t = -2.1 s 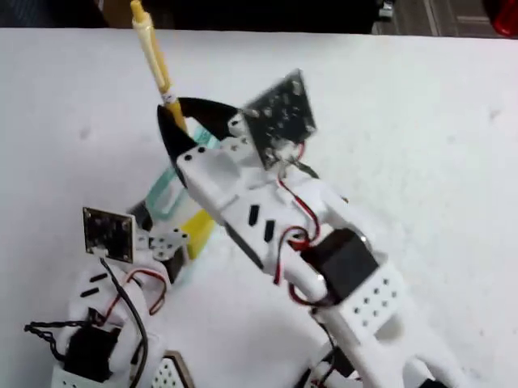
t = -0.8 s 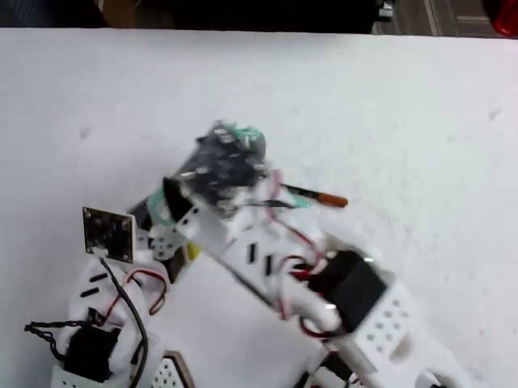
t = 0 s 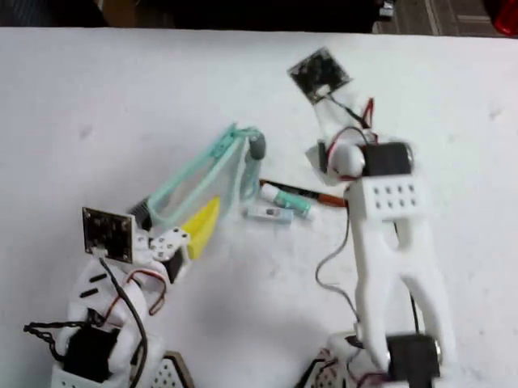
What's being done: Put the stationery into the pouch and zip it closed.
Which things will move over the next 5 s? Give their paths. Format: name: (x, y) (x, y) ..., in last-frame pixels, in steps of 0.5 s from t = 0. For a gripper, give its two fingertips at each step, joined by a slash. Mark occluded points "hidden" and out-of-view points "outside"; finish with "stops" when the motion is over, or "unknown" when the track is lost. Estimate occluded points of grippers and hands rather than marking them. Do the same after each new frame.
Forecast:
black marker with orange cap: (303, 192) (303, 192) (303, 192) (321, 150) (339, 79) (268, 78) (262, 96) (185, 50) (177, 90) (183, 135) (199, 167)
right gripper: (312, 154)/(350, 142) (285, 188)/(308, 175) (287, 192)/(295, 183) (317, 158)/(326, 150) (338, 102)/(349, 96) (264, 105)/(278, 100) (257, 119)/(272, 112) (180, 70)/(193, 60) (175, 108)/(187, 99) (174, 140)/(195, 123) (215, 141)/(254, 115)

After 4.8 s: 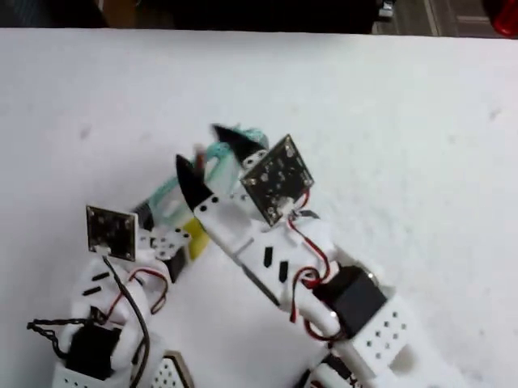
green and white glue stick: hidden (280, 207) hidden hidden hidden (302, 200) (303, 200) (304, 200) (307, 198) (314, 184) (300, 128)
translucent pouch with teal zipper: (204, 194) (204, 194) (192, 188) (180, 183) (180, 183) (180, 183) (186, 185) (193, 187) stops
left gripper: (185, 189)/(220, 197) (185, 188)/(221, 196) (168, 182)/(205, 187) (151, 176)/(189, 179) (151, 176)/(189, 179) (151, 176)/(189, 179) (160, 178)/(198, 183) (170, 180)/(208, 186) (173, 181)/(211, 188) stops
right gripper: (178, 154)/(213, 124) (270, 120)/(315, 101) (264, 166)/(301, 146) (259, 211)/(287, 191) (275, 204)/(299, 188) (291, 196)/(311, 184) (291, 192)/(316, 178) (291, 188)/(321, 171) (295, 188)/(321, 175) (302, 179)/(322, 172) (286, 128)/(310, 117)

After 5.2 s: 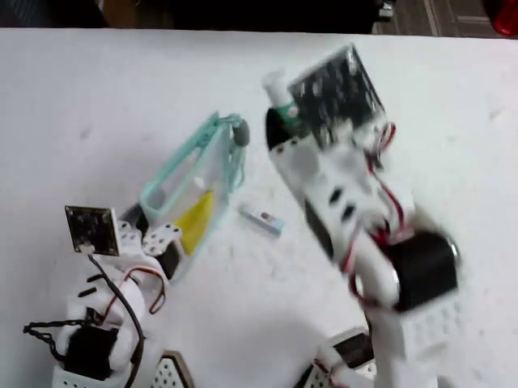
green and white glue stick: (286, 105) (290, 168) (227, 165) (164, 162) (168, 168) hidden hidden hidden hidden hidden hidden
light blue eraser: (262, 219) (262, 219) hidden hidden hidden hidden hidden hidden hidden (310, 167) (300, 147)
translucent pouch with teal zipper: (195, 188) (198, 189) (202, 192) (206, 194) (206, 194) (207, 193) (199, 190) (188, 185) (178, 180) stops
left gripper: (174, 184)/(212, 191) (180, 186)/(217, 193) (185, 190)/(220, 198) (189, 193)/(223, 202) (189, 193)/(223, 202) (189, 193)/(224, 203) (179, 189)/(214, 196) (166, 183)/(202, 188) (152, 177)/(190, 180) (150, 176)/(188, 179) (154, 177)/(193, 179)
right gripper: (270, 109)/(297, 97) (268, 163)/(303, 145) (205, 162)/(234, 141) (142, 161)/(164, 137) (147, 169)/(168, 146) (196, 149)/(230, 120) (220, 164)/(251, 138) (236, 190)/(259, 170) (251, 216)/(266, 201) (291, 182)/(309, 170) (287, 148)/(309, 137)

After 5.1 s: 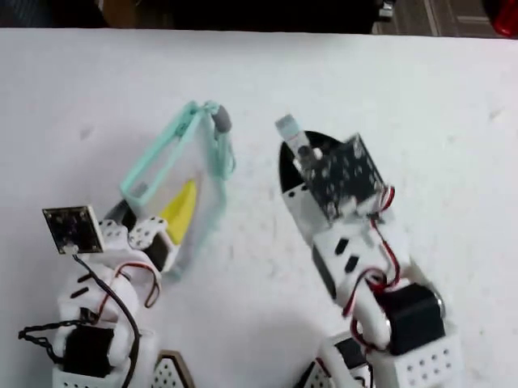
light blue eraser: (297, 142) (217, 133) (172, 132) (174, 146) (171, 152) (169, 159) (167, 164) hidden hidden hidden hidden
translucent pouch with teal zipper: (179, 182) (198, 189) (204, 192) stops
left gripper: (155, 177)/(194, 179) (181, 187)/(218, 194) (189, 191)/(224, 200) stops
right gripper: (283, 142)/(306, 131) (198, 134)/(219, 112) (154, 135)/(173, 114) (156, 146)/(175, 125) (159, 145)/(184, 119) (162, 143)/(192, 113) (165, 143)/(201, 110) (167, 146)/(209, 119) (169, 150)/(217, 128) (188, 153)/(228, 133) (211, 157)/(241, 137)

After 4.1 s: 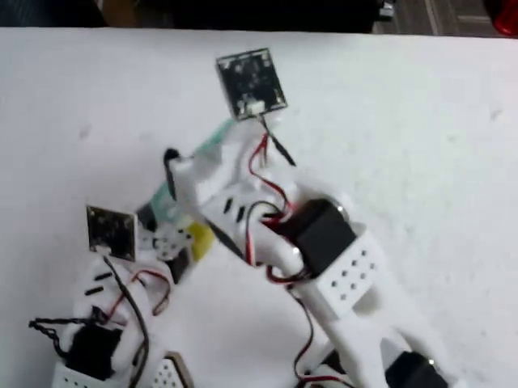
translucent pouch with teal zipper: (204, 192) (204, 192) (204, 192) (204, 192) (194, 186) (186, 173) (188, 168) (189, 169) (190, 172) (198, 177) (219, 190)
left gripper: (189, 192)/(224, 201) (189, 192)/(225, 200) (189, 191)/(225, 200) (189, 191)/(226, 199) (189, 191)/(227, 199) (185, 192)/(226, 201) (177, 193)/(225, 203) (176, 194)/(225, 205) (178, 193)/(225, 203) (173, 191)/(220, 202) (134, 182)/(193, 194)
right gripper: (170, 150)/(219, 129) (193, 154)/(231, 134) (215, 158)/(243, 138) (238, 162)/(256, 142) (216, 133)/(226, 124) (168, 84)/(179, 74) (159, 112)/(191, 82) (145, 98)/(190, 79) (145, 141)/(184, 120) (164, 152)/(185, 139) (201, 175)/(211, 166)

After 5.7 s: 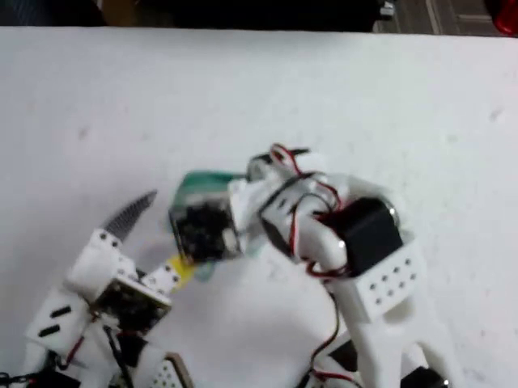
translucent pouch with teal zipper: (231, 214) (238, 217) (239, 206) (236, 186) (232, 177) (230, 176) (225, 179) (219, 184) (219, 186) (223, 188) (219, 187)
left gripper: (157, 191)/(213, 238) (193, 201)/(226, 235) (210, 199)/(231, 223) (215, 189)/(231, 204) (215, 183)/(229, 196) (213, 182)/(227, 195) (207, 182)/(227, 197) (198, 182)/(228, 200) (199, 182)/(215, 191) (202, 181)/(215, 191) (199, 183)/(211, 186)
right gripper: (236, 194)/(248, 175) (236, 207)/(247, 190) (234, 196)/(245, 167) (231, 167)/(243, 118) (244, 154)/(262, 92) (229, 162)/(250, 129) (220, 162)/(238, 147) (221, 154)/(231, 145) (228, 154)/(240, 145) (248, 193)/(257, 183) (240, 157)/(251, 147)

